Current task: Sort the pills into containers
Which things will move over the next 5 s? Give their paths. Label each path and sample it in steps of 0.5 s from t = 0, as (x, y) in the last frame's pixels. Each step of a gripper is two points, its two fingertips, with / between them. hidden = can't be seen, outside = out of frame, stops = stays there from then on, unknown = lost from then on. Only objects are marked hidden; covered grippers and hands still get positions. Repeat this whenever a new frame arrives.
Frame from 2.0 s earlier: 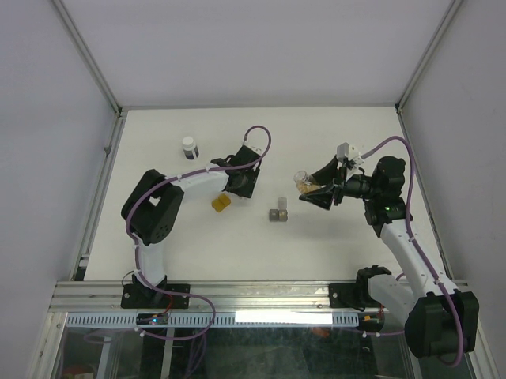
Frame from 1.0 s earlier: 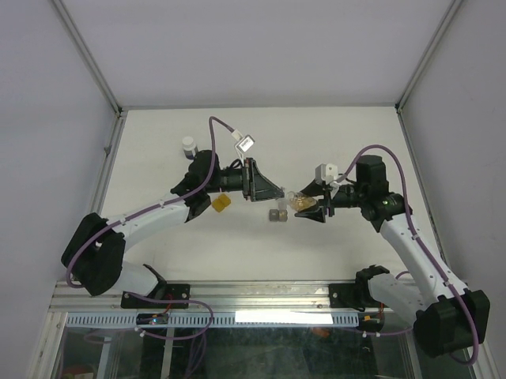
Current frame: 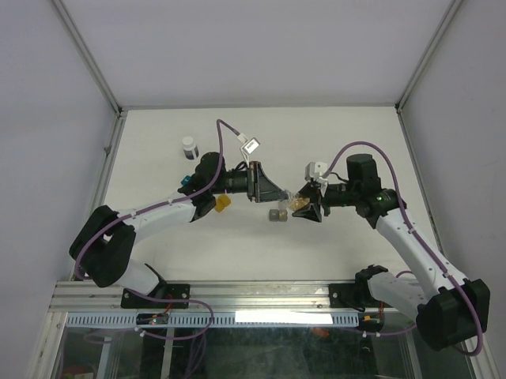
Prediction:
robot's left gripper: (286, 194)/(288, 196) (286, 194)/(291, 196) (287, 195)/(292, 199) (290, 197)/(291, 207) (294, 194)/(293, 209) (287, 193)/(287, 222) (261, 192)/(269, 217) (272, 180)/(285, 187) (281, 187)/(292, 192) (285, 190)/(293, 194) (289, 193)/(295, 199)

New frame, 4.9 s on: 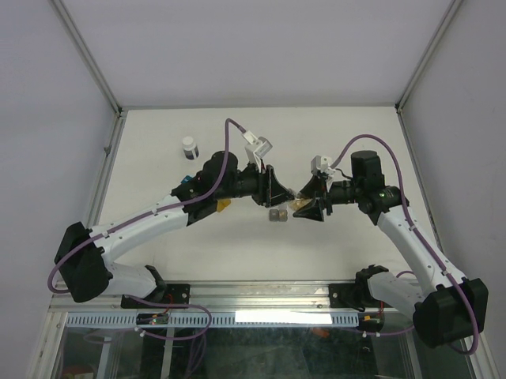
robot's left gripper: (288, 192)/(295, 197) (291, 201)/(290, 213) (295, 192)/(291, 225) (270, 184)/(279, 216) (271, 188)/(282, 198) (280, 191)/(292, 198) (285, 195)/(291, 199) (288, 200)/(291, 211) (294, 195)/(290, 224) (277, 190)/(281, 221) (266, 188)/(276, 200)

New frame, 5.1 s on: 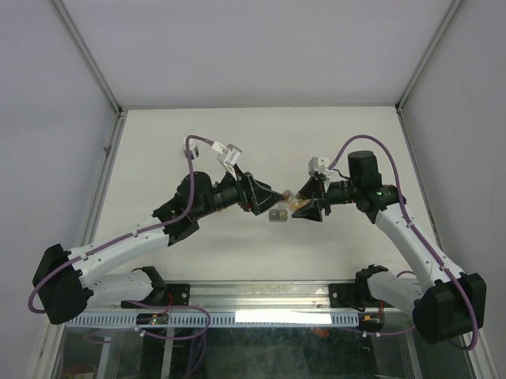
robot's left gripper: (271, 187)/(284, 196) (279, 191)/(294, 196) (285, 195)/(293, 198) (290, 198)/(296, 205) (295, 199)/(293, 212) (290, 193)/(287, 227) (266, 194)/(275, 221) (274, 189)/(289, 196) (283, 192)/(294, 196) (288, 194)/(295, 198) (294, 197)/(298, 207)

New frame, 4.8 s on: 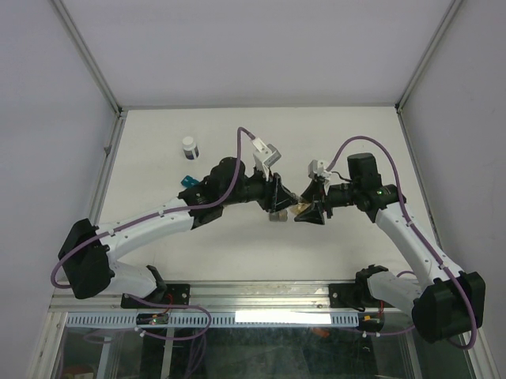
robot's left gripper: (292, 195)/(298, 202) (296, 196)/(293, 212) (294, 185)/(289, 219) (266, 185)/(278, 206) (279, 188)/(293, 196) (283, 192)/(295, 198) (290, 196)/(296, 203) (291, 194)/(287, 209) (278, 175)/(283, 210) (282, 184)/(300, 199) (283, 192)/(298, 202)

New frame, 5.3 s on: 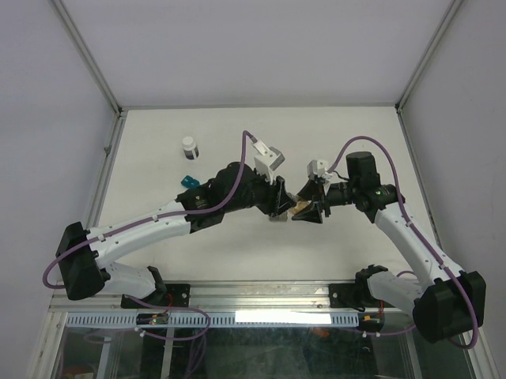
clear pill bottle: (299, 205) (298, 205) (297, 205) (298, 205) (298, 205) (299, 205) (298, 205) (297, 205) (297, 204) (297, 204) (289, 196)
clear bottle cap with orange centre: (290, 198) (288, 199) (287, 198) (288, 197) (289, 197) (290, 199) (288, 199) (287, 199) (287, 198) (288, 197) (281, 190)
robot's left gripper: (288, 197)/(296, 203) (291, 194)/(291, 220) (274, 176)/(286, 207) (277, 187)/(293, 198) (282, 192)/(294, 199) (288, 196)/(296, 202) (288, 197)/(287, 213) (282, 180)/(286, 212) (284, 186)/(296, 208) (290, 196)/(296, 204) (289, 198)/(295, 205)

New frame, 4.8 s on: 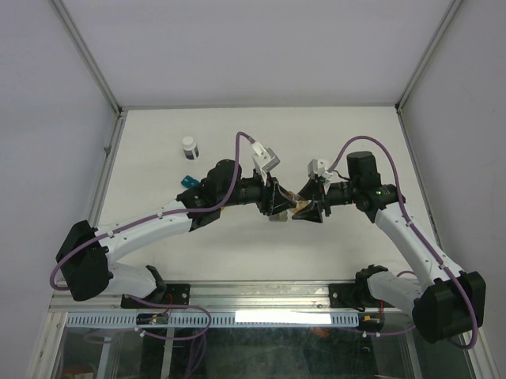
clear pill bottle: (297, 204) (278, 186) (252, 161) (227, 136) (214, 124) stops
clear bottle cap with orange centre: (289, 197) (269, 179) hidden hidden hidden (213, 114) stops
robot's left gripper: (291, 196)/(296, 204) (273, 181)/(280, 187) (233, 142)/(242, 142) (209, 122)/(218, 121) (200, 110)/(220, 107) (245, 150)/(258, 163) (260, 210)/(264, 234) (267, 208)/(271, 231) (269, 205)/(274, 225) (273, 207)/(276, 221) (277, 212)/(278, 222)
robot's right gripper: (292, 215)/(292, 200) (297, 212)/(299, 185) (299, 203)/(305, 177) (298, 201)/(305, 175) (298, 203)/(305, 177) (297, 202)/(303, 178) (296, 197)/(305, 181) (296, 195)/(306, 184) (296, 193)/(306, 185) (296, 194)/(305, 188) (300, 197)/(300, 197)

